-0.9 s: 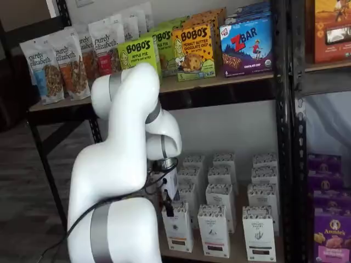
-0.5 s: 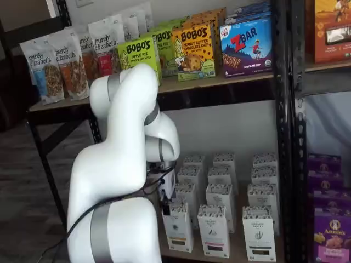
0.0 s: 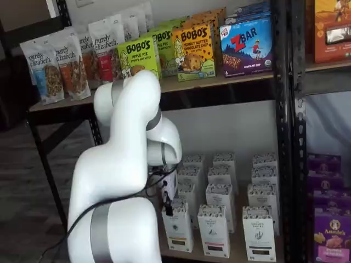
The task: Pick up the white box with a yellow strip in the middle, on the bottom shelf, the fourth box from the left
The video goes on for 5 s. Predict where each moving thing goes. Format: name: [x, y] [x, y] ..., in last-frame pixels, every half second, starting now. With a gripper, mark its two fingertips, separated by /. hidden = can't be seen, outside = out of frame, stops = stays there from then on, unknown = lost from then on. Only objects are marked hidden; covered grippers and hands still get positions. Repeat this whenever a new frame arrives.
white box with yellow strip: [178, 226] [178, 226] [178, 226] [178, 226] [178, 226] [178, 227] [178, 227] [177, 229] [175, 231] [173, 232] [171, 232]
gripper: [170, 209]/[175, 194] [174, 209]/[178, 194] [176, 211]/[180, 196] [177, 215]/[181, 200] [176, 216]/[180, 202] [176, 216]/[180, 204] [176, 215]/[179, 207] [175, 217]/[178, 208] [173, 220]/[176, 210] [171, 222]/[174, 212] [168, 222]/[171, 212]

